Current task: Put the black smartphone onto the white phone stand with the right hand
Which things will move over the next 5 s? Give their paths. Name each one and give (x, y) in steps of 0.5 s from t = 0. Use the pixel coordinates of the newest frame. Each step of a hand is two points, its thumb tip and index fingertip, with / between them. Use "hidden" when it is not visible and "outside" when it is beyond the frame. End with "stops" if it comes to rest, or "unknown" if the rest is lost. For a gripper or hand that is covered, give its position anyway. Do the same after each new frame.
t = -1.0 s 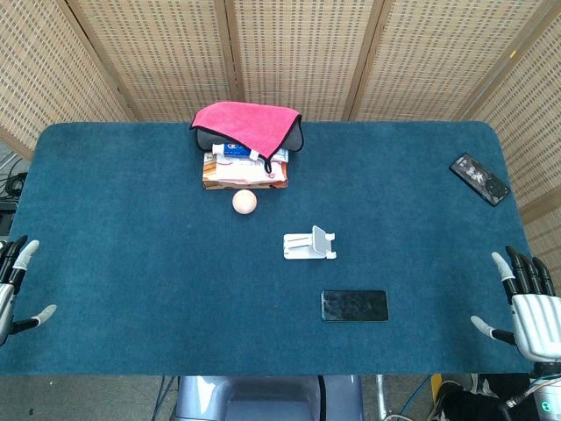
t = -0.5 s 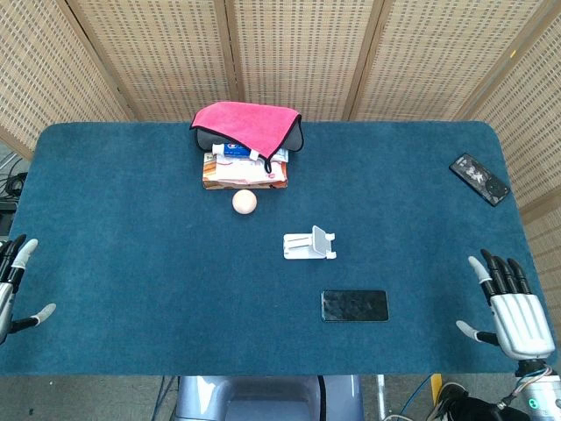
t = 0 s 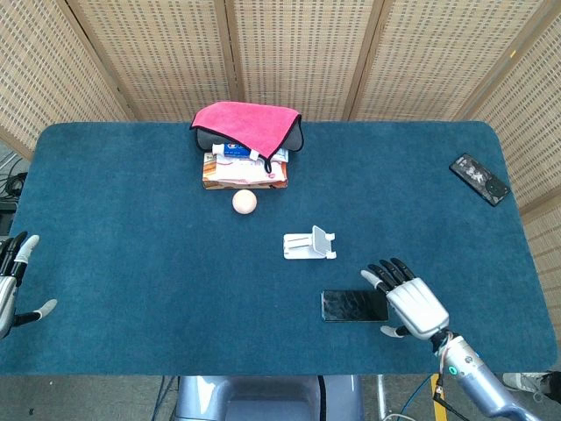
black smartphone: (354, 305) (354, 305) (354, 305) (354, 305) (353, 304) (350, 303) (349, 273) (348, 241) (326, 232) (311, 231) (311, 233)
left robot hand: (55, 301)/(37, 237) (53, 299)/(34, 234) (53, 298)/(34, 233) (53, 298)/(35, 233) (53, 298)/(35, 234) (54, 298)/(36, 234) (54, 298)/(37, 233) (52, 294)/(33, 230) (50, 291)/(30, 227) stops
right robot hand: (382, 328)/(362, 272) (345, 332)/(325, 282) (336, 332)/(317, 285) (336, 327)/(320, 283) (334, 325)/(320, 283) (331, 323)/(318, 282) (332, 291)/(326, 249) (331, 255)/(330, 211) (312, 248)/(308, 205) (296, 249)/(289, 207) (296, 251)/(289, 210)

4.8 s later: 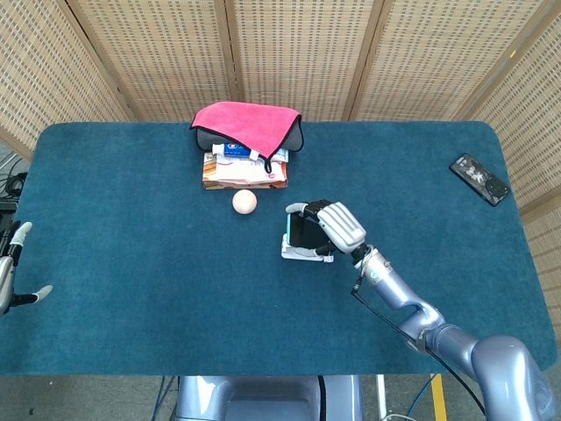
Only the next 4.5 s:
right robot hand: (295, 250)/(288, 209) (298, 252)/(291, 211) (301, 251)/(294, 211) (301, 250)/(295, 210) (299, 246)/(295, 206) (295, 245)/(292, 205) (293, 248)/(290, 208) (294, 255)/(288, 203) (324, 260)/(318, 199) (354, 261)/(349, 198)

